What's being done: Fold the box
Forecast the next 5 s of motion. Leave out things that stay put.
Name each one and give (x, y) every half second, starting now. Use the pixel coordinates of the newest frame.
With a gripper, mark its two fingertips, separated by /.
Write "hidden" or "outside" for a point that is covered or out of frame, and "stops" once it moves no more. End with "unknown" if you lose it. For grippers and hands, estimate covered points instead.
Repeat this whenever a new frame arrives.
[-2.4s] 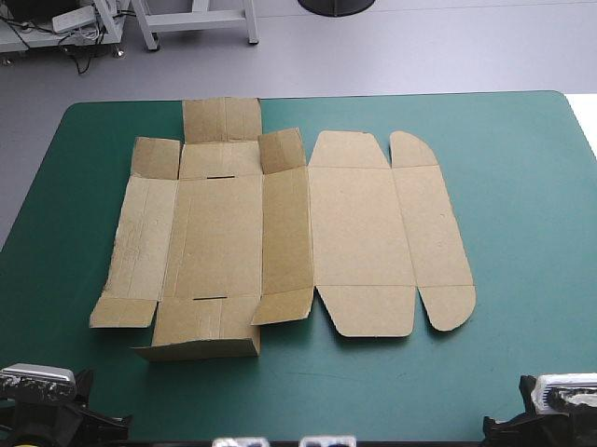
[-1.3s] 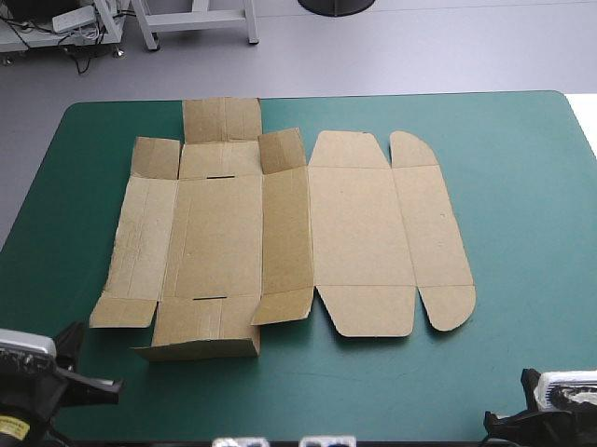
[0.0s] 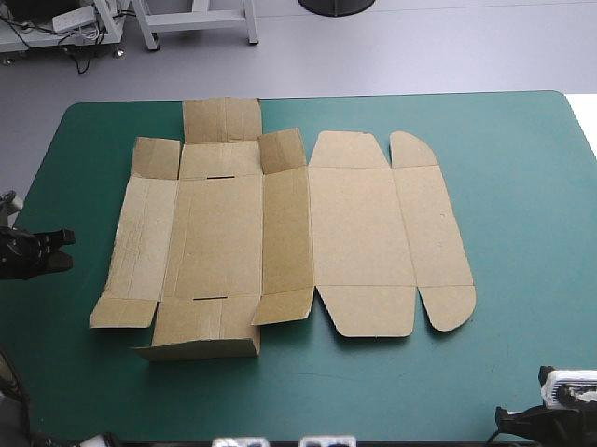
brown cardboard box: (283, 233) (283, 233) (283, 233) (284, 232) (289, 232) (305, 231) (327, 239) (321, 275) (329, 293) (333, 305) (339, 308)
left gripper: (73, 260)/(71, 266) (93, 260)/(87, 268) (137, 260)/(124, 271) (151, 261)/(141, 268) (163, 262)/(155, 266) (177, 250)/(171, 253) (213, 210)/(207, 212) (229, 218)/(223, 216) (251, 216)/(248, 210) (264, 218)/(264, 210) (276, 222)/(276, 213)
right gripper: (542, 368)/(549, 367) (543, 365)/(550, 364) (543, 365)/(550, 364) (543, 364)/(550, 363) (543, 363)/(550, 362) (543, 363)/(550, 362) (543, 362)/(550, 361) (543, 362)/(550, 361) (543, 362)/(550, 361) (552, 345)/(560, 344) (539, 252)/(543, 255)

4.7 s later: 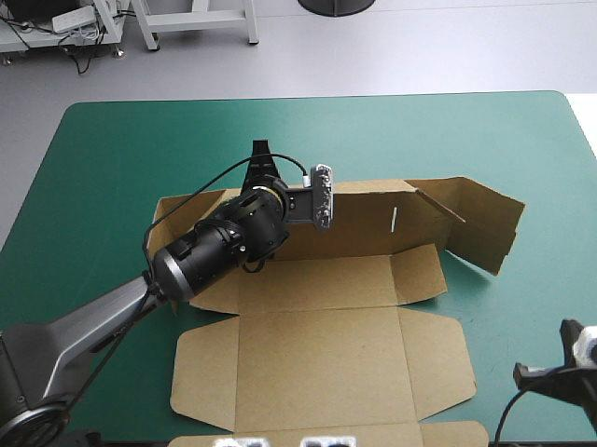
brown cardboard box: (331, 305) (344, 310) (346, 309) (342, 309) (339, 309) (336, 309) (335, 309) (334, 308) (332, 308) (332, 308) (329, 299)
left gripper: (264, 222)/(264, 213) (285, 221)/(285, 213) (285, 219)/(285, 210) (287, 219)/(287, 210) (289, 218)/(289, 210) (291, 218)/(291, 210) (292, 218)/(292, 210) (293, 219)/(293, 210) (296, 217)/(296, 208) (299, 214)/(299, 206) (299, 197)/(297, 189)
right gripper: (563, 322)/(572, 321) (520, 199)/(521, 204) (486, 123)/(487, 128) (483, 154)/(484, 160) (480, 186)/(482, 191) (477, 214)/(480, 220) (479, 217)/(482, 222) (481, 220)/(484, 225) (482, 232)/(485, 238) (485, 247)/(488, 252) (487, 252)/(489, 259)

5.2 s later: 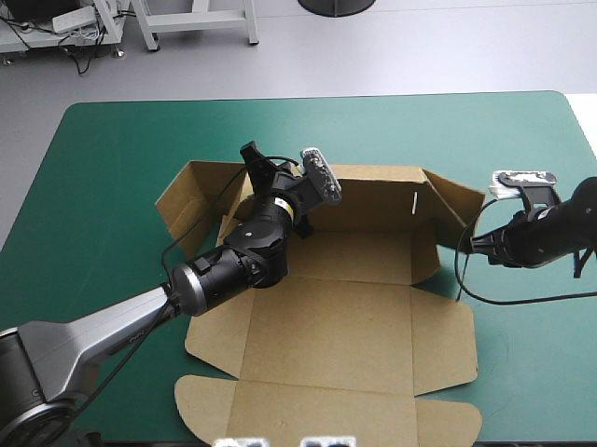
right gripper: (488, 255)/(490, 262) (488, 210)/(491, 216) (489, 166)/(491, 171) (481, 172)/(484, 178) (478, 182)/(480, 188) (471, 193)/(474, 198) (455, 212)/(457, 218) (444, 230)/(447, 236) (448, 249)/(451, 256) (443, 264)/(449, 272) (434, 260)/(444, 269)

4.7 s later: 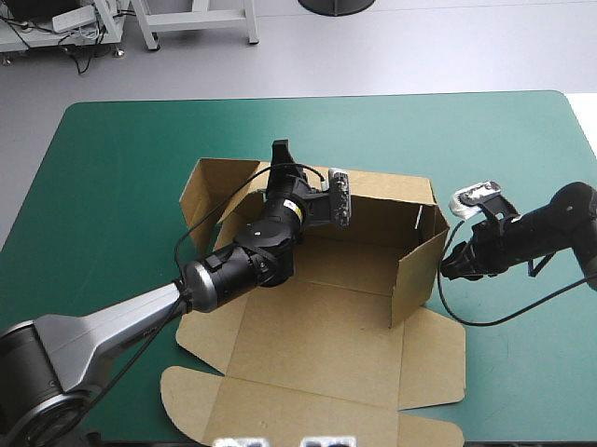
brown cardboard box: (317, 298) (321, 297) (326, 296) (333, 294) (344, 292) (351, 290) (362, 287) (363, 284) (348, 279) (350, 288) (354, 298)
left gripper: (292, 194)/(292, 185) (292, 193)/(292, 185) (293, 193)/(293, 185) (293, 193)/(293, 184) (295, 193)/(294, 181) (313, 201)/(312, 175) (343, 187)/(341, 159) (279, 142)/(274, 136) (184, 175)/(182, 179) (118, 198)/(117, 204) (99, 205)/(98, 211)
right gripper: (439, 267)/(447, 277) (430, 254)/(442, 263) (421, 240)/(438, 248) (413, 224)/(434, 230) (421, 205)/(437, 212) (426, 197)/(439, 204) (432, 196)/(443, 202) (434, 193)/(444, 197) (428, 171)/(438, 175) (403, 173)/(412, 176) (390, 182)/(401, 183)

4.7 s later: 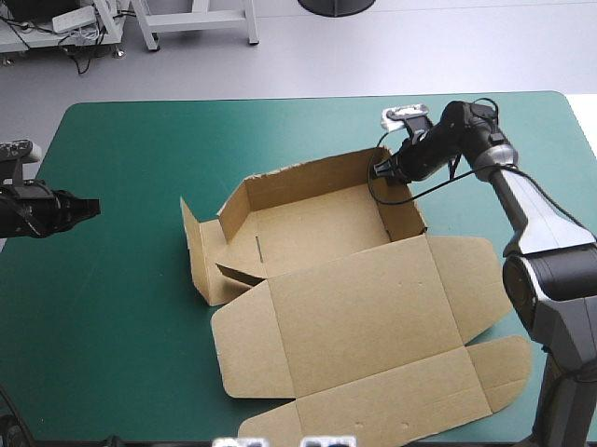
brown cardboard box: (354, 298) (354, 298) (354, 299) (353, 288) (345, 247) (338, 206) (344, 181) (337, 179) (325, 187) (332, 189) (338, 186)
left gripper: (99, 206)/(98, 211) (100, 204)/(99, 210) (100, 203)/(99, 209) (101, 199)/(100, 204) (100, 186)/(100, 192) (100, 174)/(100, 179) (113, 158)/(114, 164) (136, 146)/(137, 152) (161, 135)/(161, 141) (173, 126)/(174, 133) (173, 123)/(175, 131)
right gripper: (388, 182)/(396, 183) (391, 183)/(404, 182) (395, 184)/(411, 181) (399, 176)/(418, 173) (404, 145)/(421, 145) (410, 114)/(424, 116) (434, 96)/(447, 100) (444, 93)/(457, 97) (425, 91)/(438, 94) (412, 90)/(425, 94) (404, 90)/(417, 94)

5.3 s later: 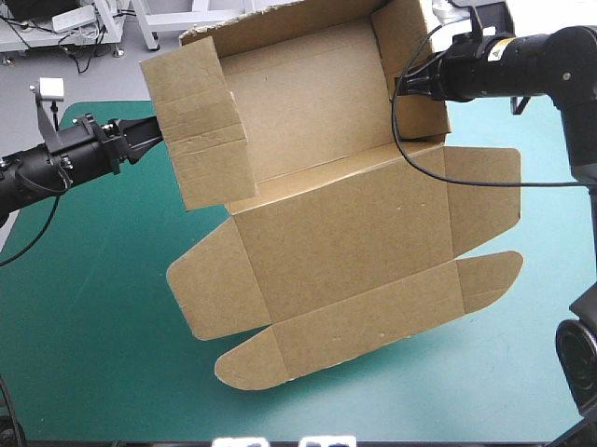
brown cardboard box: (334, 186) (334, 187) (321, 190) (310, 193) (309, 193) (302, 217) (280, 285) (288, 298) stops
left gripper: (174, 122)/(176, 129) (178, 117)/(181, 127) (178, 119)/(181, 129) (183, 128)/(184, 140) (191, 132)/(187, 146) (195, 139)/(188, 152) (199, 178)/(188, 182) (216, 202)/(207, 204) (224, 208)/(206, 208) (237, 212)/(202, 206) (237, 176)/(202, 173)
right gripper: (402, 89)/(415, 93) (397, 92)/(410, 96) (384, 93)/(397, 96) (368, 98)/(381, 102) (362, 101)/(375, 105) (362, 125)/(375, 127) (357, 194)/(367, 195) (355, 211)/(365, 210) (355, 211)/(370, 209) (355, 204)/(379, 199) (359, 179)/(378, 176)

